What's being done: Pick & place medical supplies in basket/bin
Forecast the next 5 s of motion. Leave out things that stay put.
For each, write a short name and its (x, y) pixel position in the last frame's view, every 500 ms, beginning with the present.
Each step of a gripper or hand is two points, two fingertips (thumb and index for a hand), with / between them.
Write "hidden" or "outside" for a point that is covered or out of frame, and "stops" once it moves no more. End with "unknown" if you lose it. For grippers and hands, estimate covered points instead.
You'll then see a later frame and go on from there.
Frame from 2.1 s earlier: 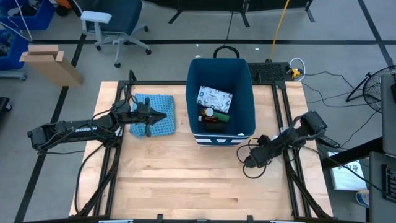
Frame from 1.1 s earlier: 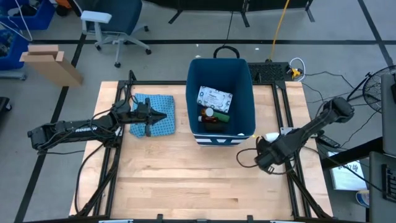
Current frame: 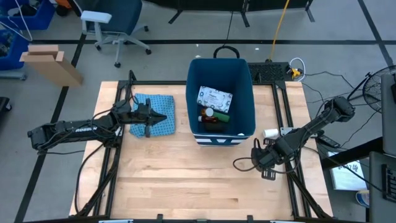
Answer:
amber pill bottle with white cap: (207, 112) (207, 112) (207, 112) (207, 112) (207, 111) (205, 108) (206, 105) stops
robot's right gripper: (264, 163)/(264, 163) (265, 164)/(265, 164) (272, 163)/(272, 162) (279, 153)/(281, 144) (278, 147)/(281, 136) (273, 148)/(276, 137) (279, 153)/(283, 143) (284, 158)/(287, 149) (281, 167)/(283, 158) (273, 174)/(273, 171) (267, 178)/(267, 178)

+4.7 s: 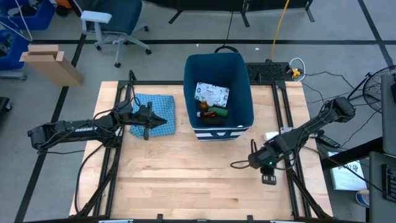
robot's right gripper: (265, 176)/(265, 176) (271, 171)/(271, 171) (279, 148)/(279, 148) (279, 148)/(279, 148) (278, 136)/(278, 136) (279, 131)/(279, 131) (282, 136)/(282, 136) (270, 139)/(270, 135) (269, 139)/(271, 131) (275, 140)/(276, 132) (275, 146)/(277, 139)

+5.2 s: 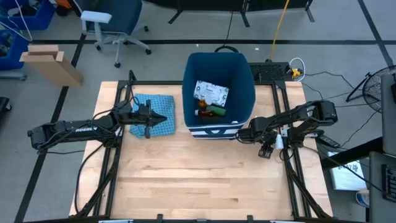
white pill bottle: (279, 141) (278, 138) hidden hidden hidden hidden hidden hidden hidden (256, 141) (256, 164)
blue fabric basket with white stripes: (218, 95) (213, 94) (216, 95) (219, 96) (217, 96) (214, 95) (210, 94) (208, 93) (210, 94) (213, 96) (213, 97)
robot's right gripper: (275, 148)/(277, 140) (273, 140)/(275, 132) (272, 141)/(274, 129) (274, 141)/(277, 129) (267, 140)/(269, 128) (267, 138)/(268, 133) (261, 139)/(264, 131) (247, 137)/(250, 129) (251, 140)/(253, 135) (260, 147)/(262, 142) (260, 169)/(262, 164)

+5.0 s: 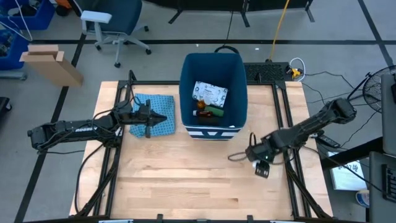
white pill bottle: (256, 164) (248, 147) (240, 125) (230, 81) (212, 71) (203, 80) (200, 87) hidden hidden (199, 107) (199, 107)
amber pill bottle with white cap: (204, 103) (204, 103) (204, 103) (204, 103) (204, 103) (204, 103) (203, 103) (203, 107) (204, 112) stops
slim brown bottle with white cap: (202, 113) (202, 113) (202, 113) (202, 113) (202, 113) (202, 113) (202, 114) (203, 118) (203, 124) stops
human hand: outside outside outside outside (231, 221)/(228, 214) (225, 219)/(220, 211) (219, 216)/(213, 209) (222, 217)/(217, 209) (226, 217)/(221, 208) (225, 214)/(218, 198) outside
robot's left gripper: (167, 118)/(167, 119) (167, 118)/(167, 119) (167, 117)/(167, 118) (166, 112)/(166, 113) stops
robot's right gripper: (260, 169)/(262, 164) (244, 188)/(242, 182) (241, 126)/(241, 118) (228, 89)/(230, 82) (212, 69)/(212, 62) (205, 84)/(202, 79) (204, 95)/(201, 90) (211, 104)/(208, 100) (214, 107)/(211, 103) (208, 91)/(205, 81) (224, 82)/(224, 76)

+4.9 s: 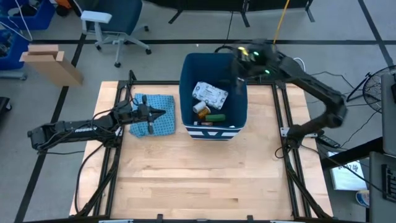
robot's left gripper: (165, 111)/(166, 112) (164, 112)/(164, 113) (162, 118)/(162, 118) (162, 121)/(162, 121) (164, 118)/(164, 118) (180, 104)/(180, 105) (192, 113)/(192, 113) (181, 111)/(181, 111) (168, 118)/(168, 118) (159, 118)/(159, 118) (158, 123)/(158, 123)
robot's right gripper: (219, 80)/(218, 71) (239, 103)/(239, 103) (244, 117)/(244, 117) (255, 118)/(255, 118) (255, 118)/(255, 118) (245, 112)/(245, 112) (241, 110)/(241, 110) (242, 117)/(242, 117) (243, 127)/(243, 127) (249, 132)/(249, 132) (249, 132)/(249, 132)

